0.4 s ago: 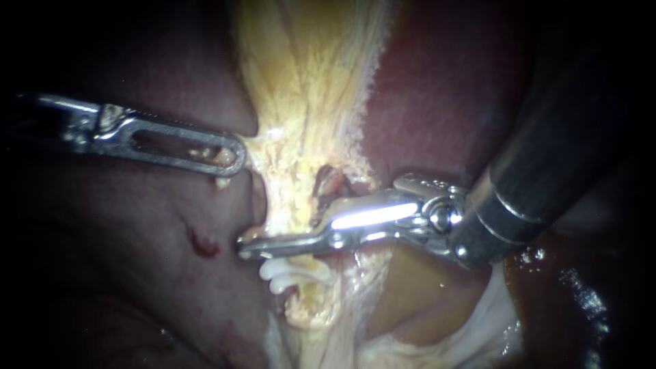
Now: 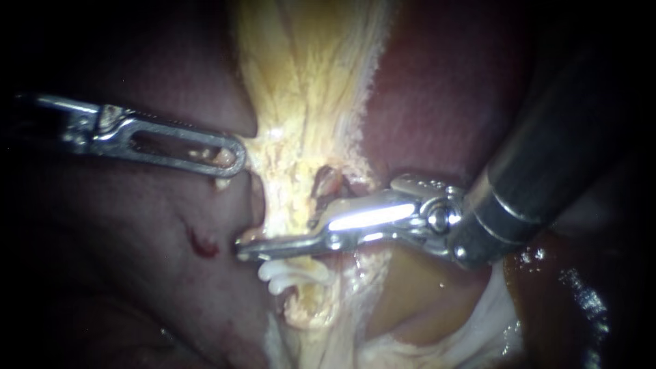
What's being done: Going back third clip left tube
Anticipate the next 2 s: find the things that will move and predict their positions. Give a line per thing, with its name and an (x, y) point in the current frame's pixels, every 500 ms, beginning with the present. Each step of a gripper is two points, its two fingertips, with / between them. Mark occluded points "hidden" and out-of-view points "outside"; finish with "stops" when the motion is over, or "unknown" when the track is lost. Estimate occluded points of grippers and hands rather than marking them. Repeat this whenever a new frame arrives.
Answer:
white surgical clip: (274, 241) (266, 219) (279, 217) (280, 219) (289, 220)
left gripper: (245, 157)/(242, 161) (245, 158)/(242, 162) (245, 158)/(242, 162) (245, 158)/(242, 162) (259, 163)/(256, 167)
right gripper: (238, 241)/(237, 252) (235, 206)/(230, 256) (279, 198)/(279, 258) (354, 185)/(359, 251) (395, 177)/(401, 244)

